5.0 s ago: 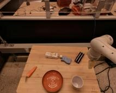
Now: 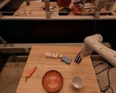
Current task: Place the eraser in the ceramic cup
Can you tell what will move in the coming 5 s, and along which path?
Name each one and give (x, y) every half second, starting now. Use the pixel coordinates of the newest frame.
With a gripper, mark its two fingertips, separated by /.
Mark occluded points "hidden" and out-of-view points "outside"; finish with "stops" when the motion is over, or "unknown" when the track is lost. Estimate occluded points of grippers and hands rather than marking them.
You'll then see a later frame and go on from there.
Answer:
robot's right gripper: (81, 56)/(81, 56) (81, 56)/(81, 56) (81, 57)/(81, 56) (81, 58)/(81, 57) (81, 59)/(81, 58) (81, 60)/(81, 60) (81, 62)/(81, 62) (82, 64)/(78, 60) (83, 65)/(73, 57) (82, 62)/(73, 54) (85, 59)/(75, 52)

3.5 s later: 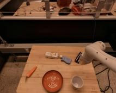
black striped eraser: (79, 58) (79, 58) (79, 58) (79, 58) (79, 57) (79, 57) (79, 57) (79, 57) (78, 56) stops
robot's right gripper: (82, 64)/(78, 60) (83, 65)/(73, 57) (82, 62)/(73, 54) (85, 59)/(75, 52) (83, 59)/(74, 51) (82, 60)/(74, 52) (81, 58)/(73, 52) (82, 57)/(75, 50) (80, 57)/(74, 52) (78, 55)/(76, 53) (78, 52)/(77, 52)

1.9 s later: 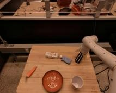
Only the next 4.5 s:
black striped eraser: (79, 58) (79, 57) (79, 57) (79, 57) (78, 56) (78, 56) (78, 56) (78, 55) stops
robot's right gripper: (84, 59)/(75, 51) (82, 60)/(74, 52) (81, 59)/(73, 52) (82, 57)/(74, 50) (81, 57)/(74, 52) (79, 55)/(76, 53) (78, 53)/(78, 52) (79, 52)/(78, 51) stops

